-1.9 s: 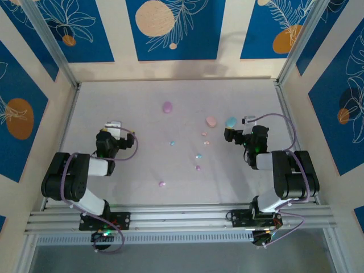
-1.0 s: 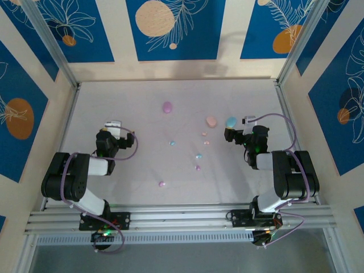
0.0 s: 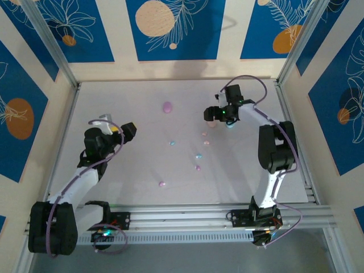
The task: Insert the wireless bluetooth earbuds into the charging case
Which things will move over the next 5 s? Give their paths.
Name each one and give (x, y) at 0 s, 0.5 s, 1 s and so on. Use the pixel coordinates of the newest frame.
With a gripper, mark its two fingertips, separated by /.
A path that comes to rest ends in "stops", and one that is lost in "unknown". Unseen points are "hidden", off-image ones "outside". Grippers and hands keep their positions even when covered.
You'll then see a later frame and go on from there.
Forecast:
pink charging case: (211, 122) (211, 122) (211, 122) hidden (206, 109) (194, 131) (195, 131) (196, 129) (192, 124) (195, 121) (195, 121)
robot's left gripper: (118, 127)/(133, 123) (124, 130)/(137, 126) (125, 130)/(137, 125) (126, 127)/(137, 121) (141, 120)/(151, 116) (181, 123)/(190, 125) (192, 129)/(196, 130) (192, 127)/(194, 128) (188, 122)/(189, 121) (192, 119)/(193, 118) (193, 119)/(193, 118)
robot's right gripper: (206, 117)/(219, 117) (205, 121)/(217, 119) (207, 124)/(216, 122) (208, 124)/(215, 122) (201, 113)/(207, 109) (190, 137)/(194, 129) (190, 136)/(194, 128) (193, 134)/(202, 123) (204, 133)/(216, 120) (196, 130)/(202, 117) (195, 126)/(198, 118)

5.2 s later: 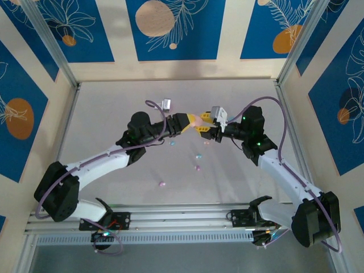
pink charging case: (195, 121) (192, 128) (192, 130) (191, 131) (191, 131) (191, 131) (191, 130) (189, 135) stops
robot's left gripper: (192, 120)/(194, 118) (187, 123)/(191, 136) (188, 128)/(190, 139) (189, 130)/(192, 140) (190, 130)/(191, 138) (190, 131)/(191, 138) (190, 130)/(191, 137) (189, 133)/(191, 140) stops
robot's right gripper: (195, 127)/(198, 119) (195, 134)/(195, 127) (195, 136)/(194, 129) (193, 137)/(192, 130) (193, 137)/(192, 130) (193, 137)/(192, 129) (193, 137)/(192, 127) (195, 134)/(195, 123) (192, 142)/(192, 129) stops

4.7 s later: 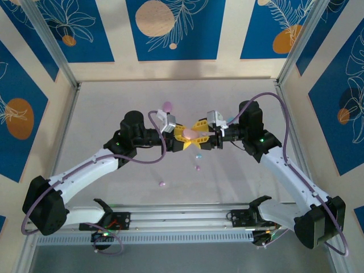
robot's right gripper: (193, 140)/(193, 129) (193, 140)/(193, 130) (193, 138)/(194, 127) (193, 136)/(194, 127) (193, 136)/(194, 127) (194, 133)/(195, 125) (193, 131)/(195, 124) (192, 131)/(192, 129) (191, 133)/(191, 131) (191, 129)/(191, 127) (191, 129)/(191, 127)

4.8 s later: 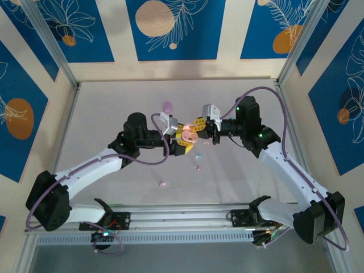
robot's left gripper: (192, 134)/(193, 145) (193, 136)/(193, 143) (192, 137)/(193, 144) (190, 139)/(191, 145) (186, 137)/(188, 144) stops
robot's right gripper: (191, 129)/(191, 127) (191, 129)/(191, 127) (192, 130)/(195, 119) (218, 108)/(224, 105) (210, 125)/(215, 127) (199, 123)/(204, 124) (198, 129)/(204, 129) (200, 132)/(205, 132) stops

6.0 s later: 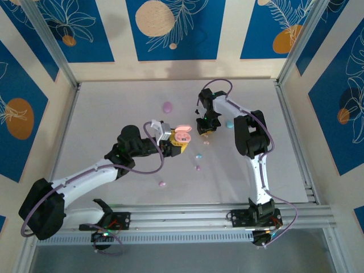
pink earbud: (205, 135) (205, 135) (205, 135) (206, 135) (206, 135) (204, 123) (202, 127) (199, 131) (197, 134) (195, 135) (194, 135)
robot's left gripper: (185, 136)/(187, 143) (185, 136)/(187, 143) (185, 137)/(187, 143) (185, 136)/(187, 143) (185, 136)/(187, 143) (183, 135)/(185, 142) (178, 132)/(181, 139) (178, 133)/(181, 139) (180, 131)/(183, 138) stops
robot's right gripper: (202, 135)/(206, 133) (202, 135)/(206, 133) (202, 135)/(206, 133) (203, 135)/(207, 134) (204, 135)/(207, 134) (201, 121)/(203, 122) (198, 122)/(198, 124) (195, 124)/(195, 126) (195, 129)/(195, 131) (194, 134)/(194, 135) (191, 131)/(191, 132)

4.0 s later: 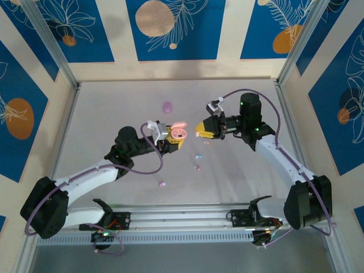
pink earbud: (197, 134) (195, 135) (194, 135) (195, 137) (198, 139) (194, 136) (189, 134) stops
robot's left gripper: (180, 131)/(183, 138) (182, 133)/(184, 140) (182, 133)/(184, 140) (181, 132)/(183, 140) (182, 134)/(184, 141) (184, 133)/(185, 140) (185, 131)/(188, 138) (186, 133)/(188, 140) stops
robot's right gripper: (195, 130)/(195, 131) (194, 134)/(194, 135) (191, 131)/(191, 132) (193, 134)/(193, 135) (197, 135)/(196, 135) (191, 128)/(191, 129) (186, 128)/(186, 130) stops

